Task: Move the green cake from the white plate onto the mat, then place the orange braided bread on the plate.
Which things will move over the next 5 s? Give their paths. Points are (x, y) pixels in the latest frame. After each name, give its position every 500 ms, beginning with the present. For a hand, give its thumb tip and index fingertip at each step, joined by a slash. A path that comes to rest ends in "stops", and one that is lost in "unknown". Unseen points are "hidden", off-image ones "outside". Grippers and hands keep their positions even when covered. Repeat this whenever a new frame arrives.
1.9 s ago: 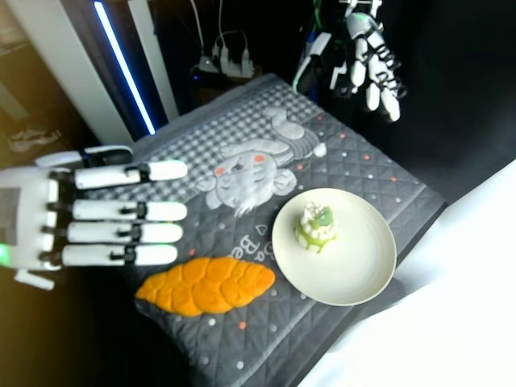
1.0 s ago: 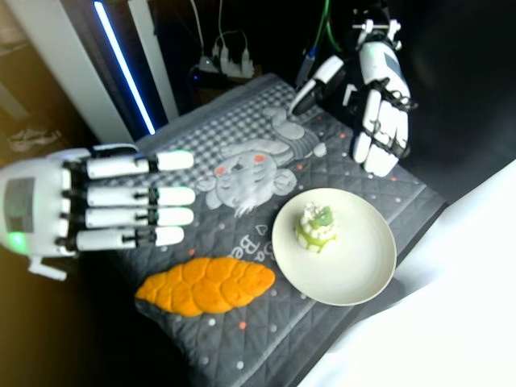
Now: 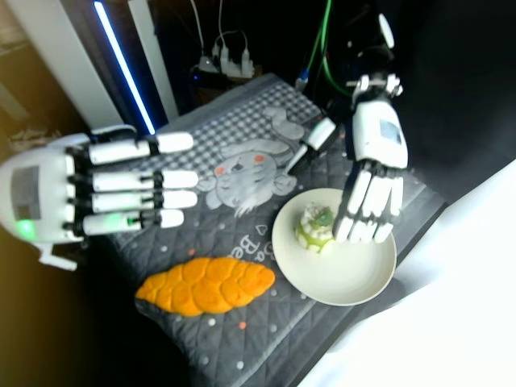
small green cake: (316, 228) (316, 228) (316, 227) (314, 220) (298, 187) (271, 139) (250, 131) (248, 142) (248, 148) stops
left hand: (136, 134)/(193, 141) (137, 125)/(192, 134) (137, 116)/(191, 127) (136, 110)/(190, 122) (134, 106)/(190, 122) (132, 102)/(190, 124) (133, 104)/(190, 124) (133, 103)/(190, 123) (137, 125)/(193, 142) (140, 168)/(194, 198) (144, 209)/(201, 263)
right hand: (286, 173)/(339, 240) (286, 185)/(333, 249) (296, 199)/(330, 249) (300, 201)/(324, 239) (286, 168)/(303, 206) (266, 117)/(275, 159) (249, 110)/(251, 149) (241, 114)/(251, 161) (261, 92)/(299, 126) (274, 60)/(343, 69) (290, 51)/(358, 31)

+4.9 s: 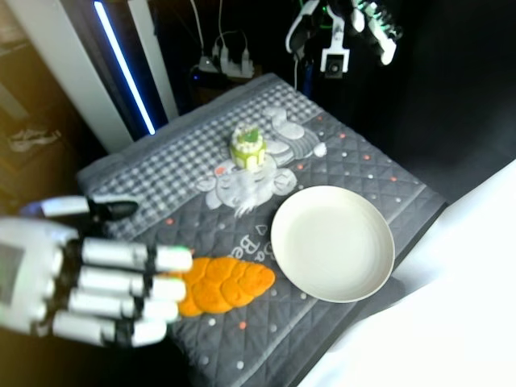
orange braided bread: (206, 285) (206, 285) (206, 285) (206, 285) (206, 285) (200, 274) (223, 249) (253, 220) (286, 218) (313, 232) (328, 237)
left hand: (138, 207)/(192, 260) (170, 217)/(236, 279) (188, 226)/(256, 289) (193, 244)/(255, 307) (190, 267)/(245, 310) (186, 263)/(241, 296) (215, 237)/(266, 268) (251, 207)/(298, 236) (289, 202)/(331, 231) (315, 213)/(362, 238) (312, 202)/(399, 210)
right hand: (289, 52)/(359, 31) (290, 48)/(357, 33) (290, 45)/(358, 33) (289, 46)/(358, 33) (286, 43)/(353, 35) (286, 43)/(353, 36) (285, 44)/(352, 37) (285, 46)/(351, 37) (283, 51)/(352, 40) (286, 59)/(352, 56) (284, 58)/(352, 57)

